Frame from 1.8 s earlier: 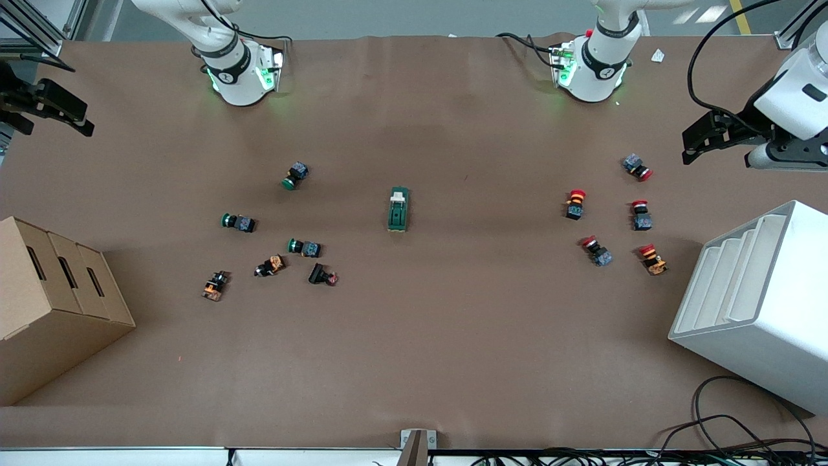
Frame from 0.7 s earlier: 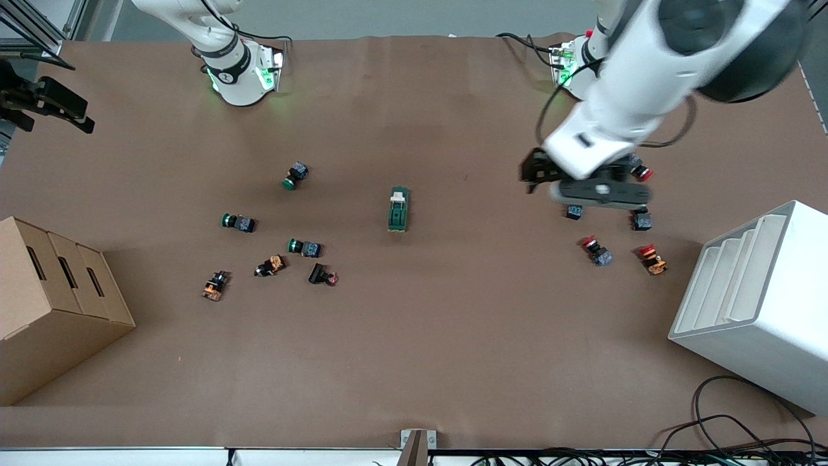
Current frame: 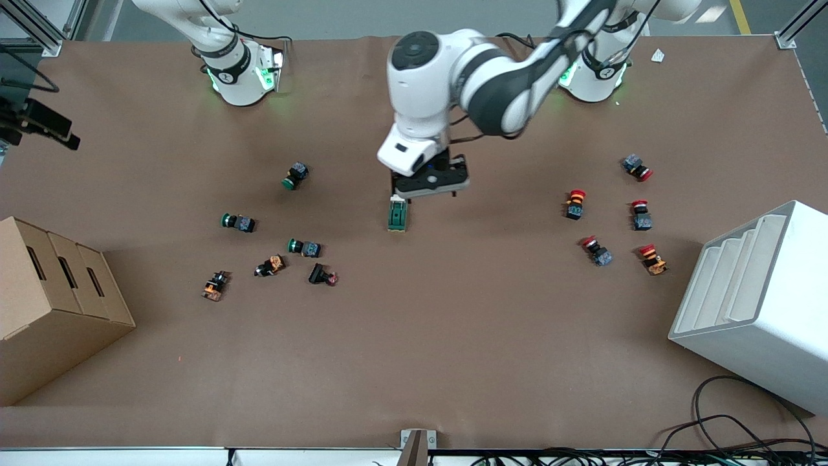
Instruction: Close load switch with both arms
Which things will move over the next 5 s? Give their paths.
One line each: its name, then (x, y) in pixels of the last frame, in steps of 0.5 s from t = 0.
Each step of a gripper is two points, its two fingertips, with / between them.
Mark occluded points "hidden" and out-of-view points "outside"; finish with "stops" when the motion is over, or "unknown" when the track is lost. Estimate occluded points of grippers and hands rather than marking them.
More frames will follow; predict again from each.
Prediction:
robot's left gripper: (410, 200)/(451, 194) (380, 198)/(414, 190) (382, 197)/(414, 193) (381, 201)/(412, 201) stops
robot's right gripper: (22, 140)/(76, 144) (48, 160)/(98, 168) (156, 179)/(198, 196) (248, 194)/(284, 212) (303, 209)/(336, 229) (336, 208)/(367, 226) (364, 203)/(393, 221) (382, 201)/(410, 218) (387, 196)/(414, 212) (394, 194)/(421, 209) (394, 195)/(421, 211)

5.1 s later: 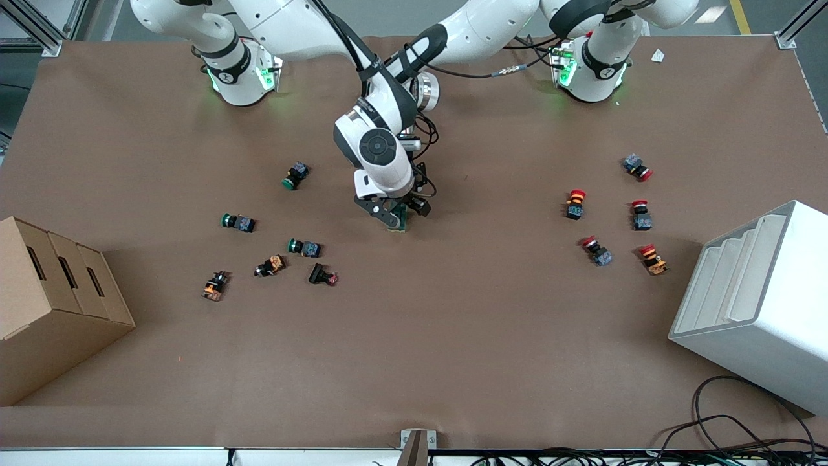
robot's left gripper: (384, 201)/(415, 201) (384, 201)/(415, 201) (384, 201)/(415, 201) (384, 201)/(415, 201) (384, 202)/(415, 201) (384, 202)/(415, 202) (384, 202)/(415, 202) (385, 198)/(417, 194) (394, 207)/(431, 198) (447, 235)/(492, 222) (555, 241)/(610, 234)
robot's right gripper: (395, 195)/(421, 211) (393, 207)/(418, 226) (393, 210)/(418, 230) (394, 215)/(419, 234) (396, 219)/(421, 239) (396, 226)/(420, 245) (375, 243)/(400, 262) (318, 251)/(351, 265) (220, 247)/(262, 254) (125, 237)/(173, 237) (83, 216)/(135, 216)

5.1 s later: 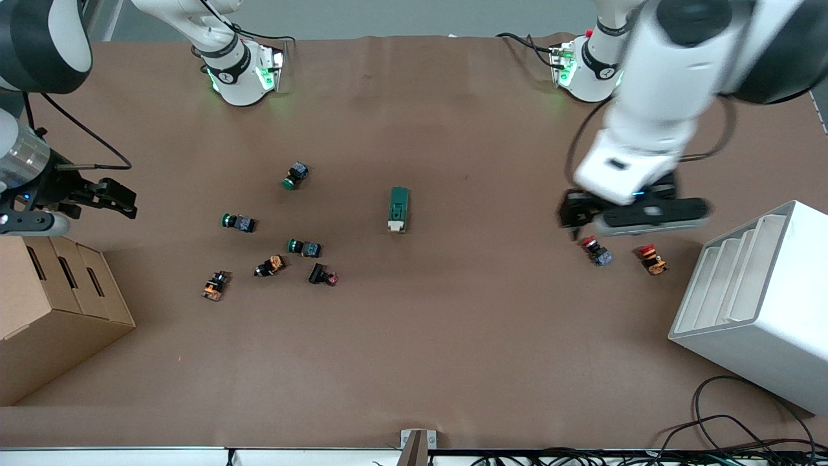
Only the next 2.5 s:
robot's left gripper: (575, 236)/(631, 231) (670, 193)/(730, 196) (688, 150)/(745, 155) (668, 138)/(724, 143) stops
robot's right gripper: (81, 214)/(132, 214) (78, 203)/(130, 203) (67, 185)/(121, 186) (60, 174)/(114, 175) (43, 159)/(102, 160) (46, 160)/(103, 161)

